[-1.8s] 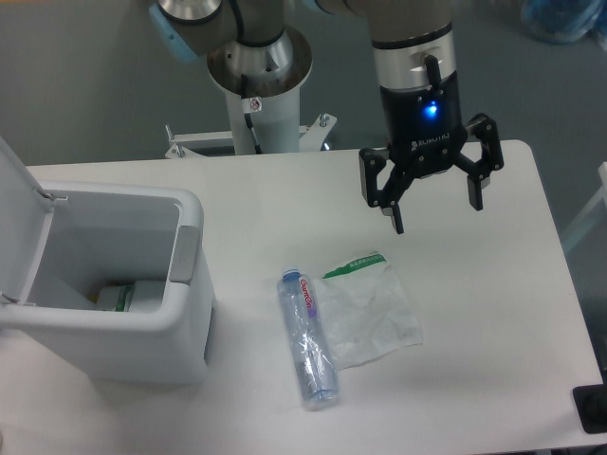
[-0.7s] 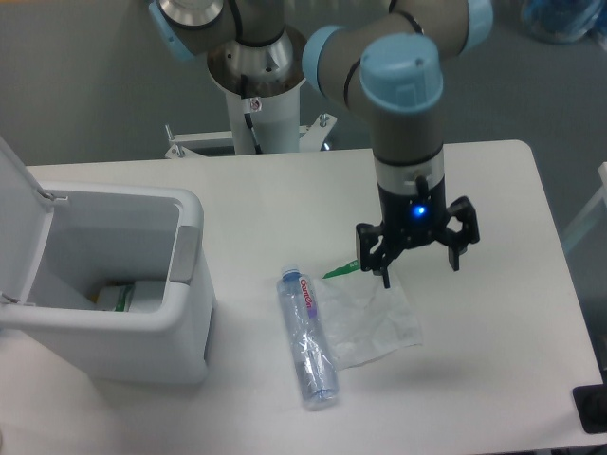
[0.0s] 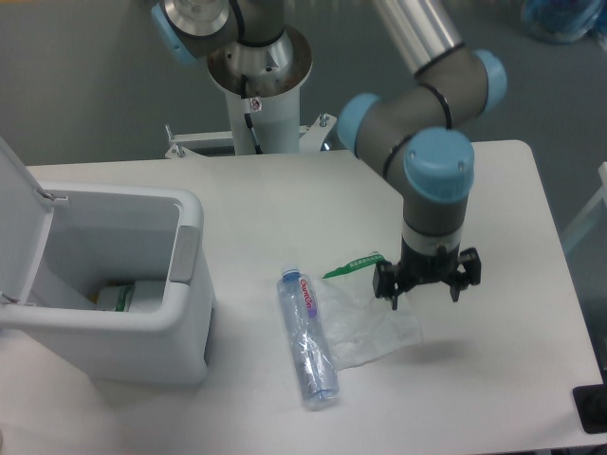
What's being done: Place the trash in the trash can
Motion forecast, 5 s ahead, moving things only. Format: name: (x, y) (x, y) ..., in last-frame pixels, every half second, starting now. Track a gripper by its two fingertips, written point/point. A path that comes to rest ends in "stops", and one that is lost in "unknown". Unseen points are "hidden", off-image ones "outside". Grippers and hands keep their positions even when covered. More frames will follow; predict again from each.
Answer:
gripper: (450, 296)/(395, 303) (452, 317)/(399, 323) (450, 327)/(393, 332) (455, 330)/(405, 330) (443, 322)/(397, 320) (431, 318)/(385, 316) (424, 317)/(379, 314) (420, 320)/(375, 317) (417, 321)/(372, 317) (414, 321)/(369, 316) (405, 323)/(366, 319)

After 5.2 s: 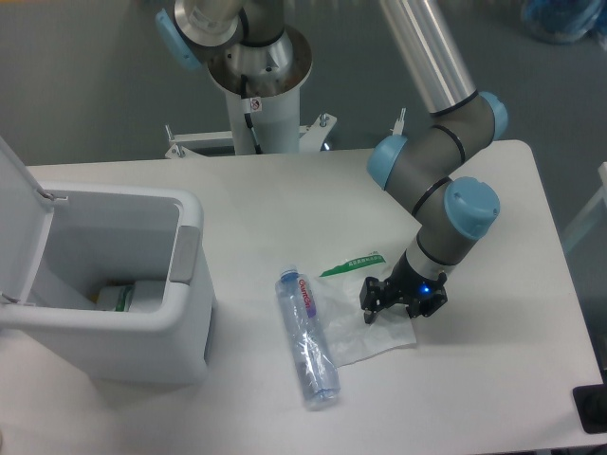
white plastic bag with green label: (361, 310) (360, 311) (358, 312) (358, 315) (395, 322) (405, 324) (364, 288) (276, 203) (173, 156) (120, 179) (97, 215)
gripper: (400, 323)/(367, 319) (394, 319)/(372, 316) (382, 317)/(379, 316) (382, 318)/(382, 318) (432, 306)/(432, 306) (444, 304)/(444, 304) (402, 260)/(402, 260) (296, 163)/(296, 163) (193, 130)/(193, 130) (148, 163)/(148, 163) (130, 205)/(130, 205)

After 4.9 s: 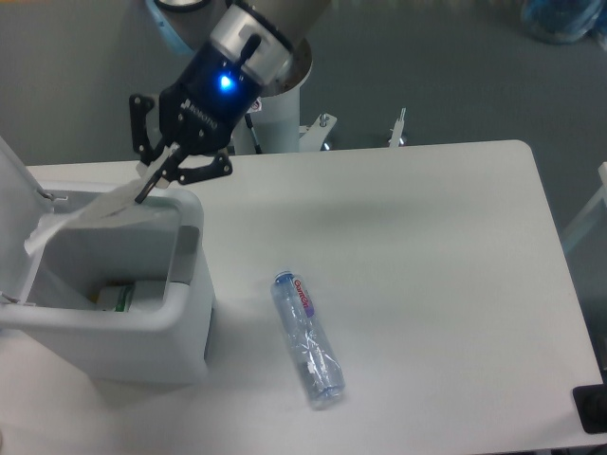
white plastic bag with green label: (99, 210) (93, 231) (87, 252) (82, 272) (97, 281) (112, 289) (127, 298) stops
gripper: (135, 199)/(135, 199) (132, 223)/(132, 223) (127, 242)/(127, 242) (128, 250)/(128, 250) (129, 252)/(129, 252) (153, 259)/(116, 234) (233, 256)/(160, 222) (391, 269)/(332, 274) (398, 335)/(344, 348) (378, 365)/(326, 379) (367, 371)/(315, 384)

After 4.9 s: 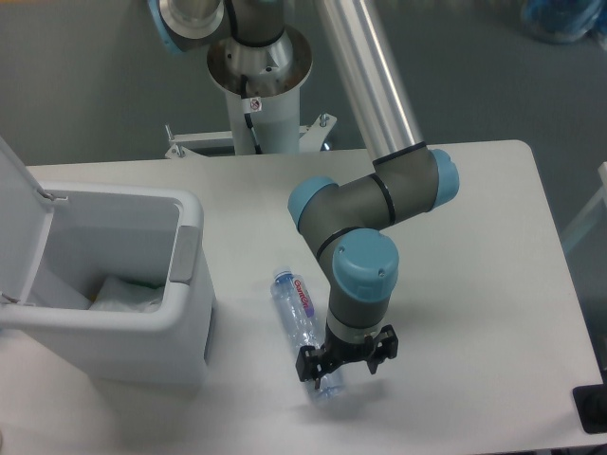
clear plastic water bottle: (307, 339) (307, 339) (307, 339) (307, 339) (308, 339) (309, 339) (309, 338) (310, 338) (329, 328) (355, 306) (309, 280)
gripper: (368, 370)/(316, 383) (358, 374)/(306, 386) (349, 375)/(301, 386) (349, 375)/(301, 385) (349, 379)/(304, 388) (352, 381)/(311, 390) (352, 381)/(312, 390) (348, 381)/(313, 389) (357, 378)/(319, 387) (446, 337)/(397, 354) (407, 291)/(341, 299)

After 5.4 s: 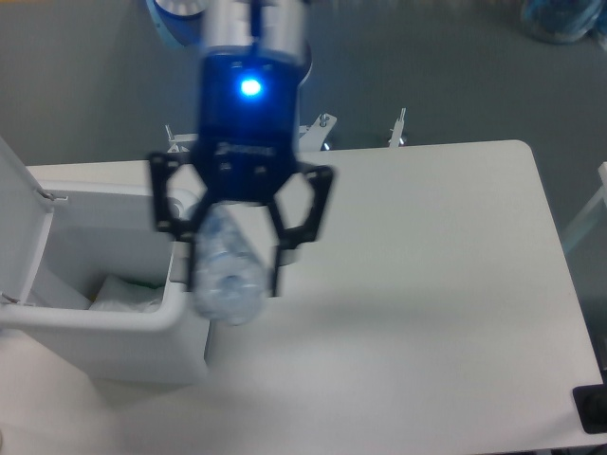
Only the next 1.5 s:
clear plastic water bottle: (220, 256) (121, 267) (130, 282) (138, 298)
gripper: (262, 286)/(184, 280) (150, 314)/(76, 301) (114, 323)/(43, 306) (141, 292)/(45, 272)

